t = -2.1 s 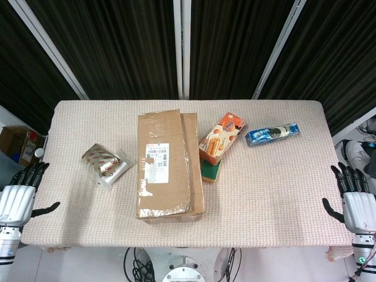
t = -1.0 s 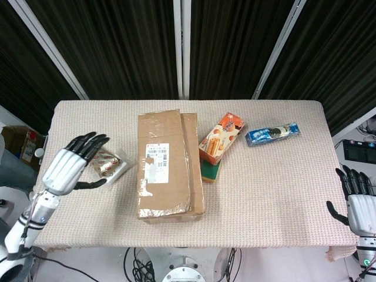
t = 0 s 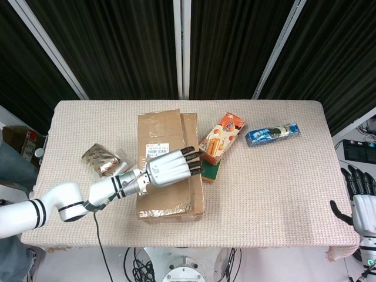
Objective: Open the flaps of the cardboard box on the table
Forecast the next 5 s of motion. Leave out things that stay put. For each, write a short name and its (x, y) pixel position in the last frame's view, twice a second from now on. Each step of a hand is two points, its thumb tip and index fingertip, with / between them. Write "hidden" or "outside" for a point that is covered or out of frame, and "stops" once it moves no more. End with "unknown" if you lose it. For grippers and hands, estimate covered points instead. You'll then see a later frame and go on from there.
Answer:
brown cardboard box: (170, 166) (170, 166) (170, 166) (167, 164) (162, 163) (154, 164) (145, 165) (153, 166) stops
left robot hand: (185, 175)/(203, 170) (182, 175)/(198, 172) (178, 175)/(193, 170) (164, 167)/(180, 160) (139, 159)/(156, 149) (109, 154)/(126, 141) (66, 160)/(82, 140) (26, 180)/(28, 147) (35, 195)/(25, 160) stops
right robot hand: (331, 201)/(341, 168) (333, 200)/(342, 168) (331, 200)/(341, 167) (327, 198)/(336, 166) (320, 198)/(327, 165) (314, 198)/(319, 165) (306, 195)/(308, 162) (262, 179)/(252, 149) (178, 166)/(156, 144) (156, 174)/(138, 164) (150, 176)/(134, 170)

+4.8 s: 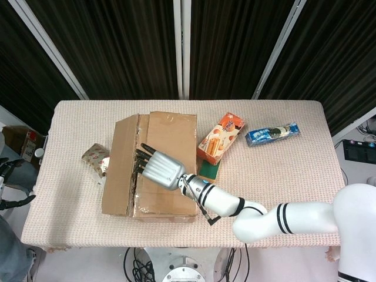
brown cardboard box: (153, 166) (153, 166) (156, 166) (173, 165) (171, 164) (175, 165) (192, 163) (188, 166) stops
left robot hand: (35, 196)/(24, 160) (32, 196)/(21, 160) (35, 196)/(26, 161) (38, 196)/(29, 162) (42, 196)/(34, 162) (47, 196)/(40, 161) (51, 196)/(45, 161) (52, 195)/(47, 159) (50, 195)/(43, 160) (46, 196)/(38, 161) (43, 197)/(35, 161)
right robot hand: (152, 176)/(135, 169) (149, 177)/(133, 171) (154, 175)/(140, 168) (159, 169)/(145, 160) (175, 159)/(160, 147) (201, 157)/(187, 144) (227, 157)/(213, 144) (233, 165)/(212, 147) (216, 179)/(194, 161) (198, 178)/(175, 160) (192, 178)/(169, 158)

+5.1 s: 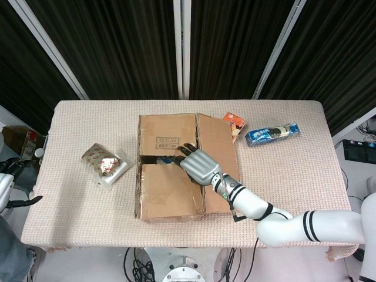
brown cardboard box: (188, 166) (188, 168) (187, 169) (186, 173) (186, 177) (186, 176) (186, 176) (186, 176) (185, 174) (184, 169) (183, 165)
left robot hand: (42, 197)/(35, 162) (46, 196)/(39, 161) (50, 196)/(44, 160) (49, 196)/(43, 161) (49, 197)/(43, 161) (68, 177)/(71, 137) (154, 171)/(170, 135) (172, 150)/(187, 132) (175, 130)/(189, 107) (173, 107)/(186, 73) (163, 94)/(174, 55)
right robot hand: (190, 179)/(167, 157) (192, 180)/(164, 153) (189, 185)/(158, 169) (190, 217)/(152, 206) (200, 204)/(163, 191) (231, 167)/(203, 143) (307, 145)/(287, 112) (322, 146)/(303, 113) (322, 143)/(303, 111) (322, 139)/(304, 107) (325, 137)/(306, 105)

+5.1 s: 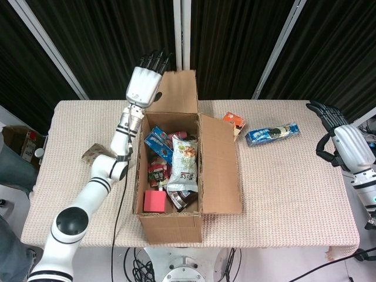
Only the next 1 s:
brown cardboard box: (183, 164) (184, 173) (184, 173)
left robot hand: (161, 93)/(172, 54) (137, 133)/(138, 95) (59, 199)/(46, 158)
right robot hand: (325, 136)/(306, 105) (335, 156)/(326, 126) (337, 202)/(350, 162)

